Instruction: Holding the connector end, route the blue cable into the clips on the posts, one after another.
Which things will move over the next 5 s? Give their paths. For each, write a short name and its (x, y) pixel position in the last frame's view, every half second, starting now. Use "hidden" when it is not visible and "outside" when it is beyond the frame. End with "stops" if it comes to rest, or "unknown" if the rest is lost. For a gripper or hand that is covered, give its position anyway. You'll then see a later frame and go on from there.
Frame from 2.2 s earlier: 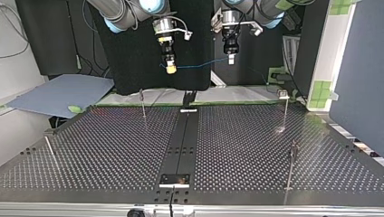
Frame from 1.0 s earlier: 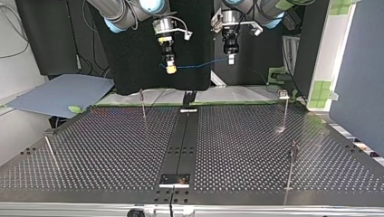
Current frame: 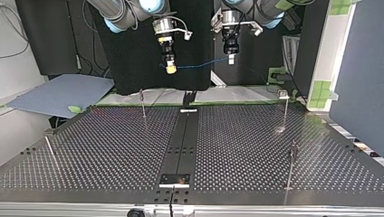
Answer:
blue cable: (226, 59) (226, 59) (226, 59) (226, 59) (226, 59) (226, 58) (226, 58) (226, 57) (229, 60) (232, 65) (238, 72)
robot's left gripper: (231, 62) (231, 62) (231, 62) (231, 62) (231, 62) (232, 62) (232, 61) (232, 61) (233, 60) (245, 62) (251, 77)
robot's right gripper: (171, 69) (171, 69) (171, 69) (171, 69) (171, 69) (171, 69) (172, 66) (169, 57) (169, 64) (176, 74) (183, 83)

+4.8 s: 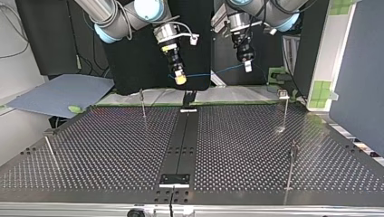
blue cable: (235, 67) (242, 80) (252, 94) (259, 101) (265, 109) (272, 118) (275, 123) (278, 128) (282, 133) (283, 139) (284, 144)
robot's left gripper: (249, 70) (259, 86) (277, 100) (282, 108) (291, 113) (304, 127) (303, 136) (312, 139) (315, 146) (314, 151) (325, 157)
robot's right gripper: (181, 78) (186, 89) (195, 97) (202, 110) (213, 113) (219, 122) (229, 123) (233, 127) (238, 130) (233, 137) (224, 141)

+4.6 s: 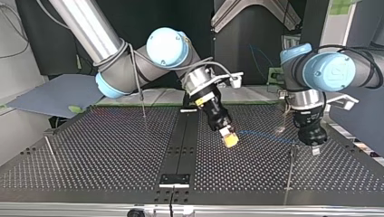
blue cable: (283, 140) (284, 145) (286, 150) stops
robot's left gripper: (316, 152) (324, 160) (322, 168) (323, 174) (317, 175) (316, 175) (312, 173) (311, 165) (299, 142) (298, 134) (301, 131)
robot's right gripper: (231, 137) (223, 142) (217, 145) (205, 152) (203, 159) (205, 161) (203, 160) (203, 160) (204, 159) stops

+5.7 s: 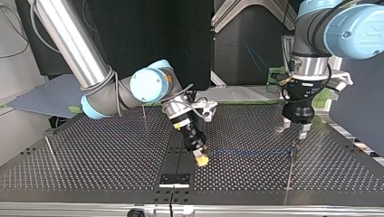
robot's left gripper: (295, 131) (294, 131) (298, 129) (299, 129) (283, 134) (274, 138) (273, 144) (268, 157) (268, 161) (271, 160) (269, 157)

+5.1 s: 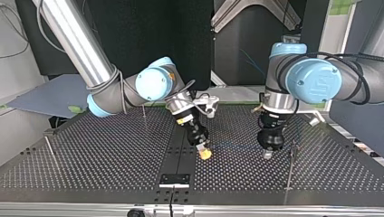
blue cable: (284, 147) (284, 146) (281, 144) (277, 142) (273, 141) (270, 140) (268, 139) (264, 136) (259, 132) (257, 130) (256, 128)
robot's left gripper: (267, 156) (246, 141) (234, 127) (228, 116) (219, 109) (212, 99) (210, 95) (200, 89) (191, 81) (185, 72) (188, 70)
robot's right gripper: (206, 150) (200, 139) (194, 124) (187, 112) (183, 101) (177, 94) (174, 88) (170, 85) (166, 80) (161, 76) (159, 75)

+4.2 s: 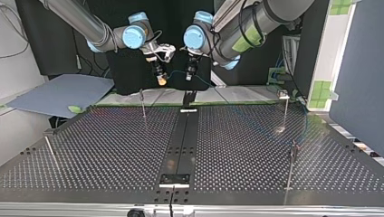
blue cable: (258, 131) (257, 129) (255, 127) (252, 126) (251, 127) (247, 122) (244, 122) (241, 122) (240, 119) (240, 121) (240, 123)
robot's left gripper: (188, 78) (185, 71) (188, 68) (179, 65) (175, 68) (166, 67) (164, 68) (156, 76) (157, 79) (156, 83) (154, 82)
robot's right gripper: (163, 79) (160, 75) (159, 75) (158, 73) (152, 68) (142, 73) (135, 73) (130, 72) (126, 72) (124, 76) (121, 79)

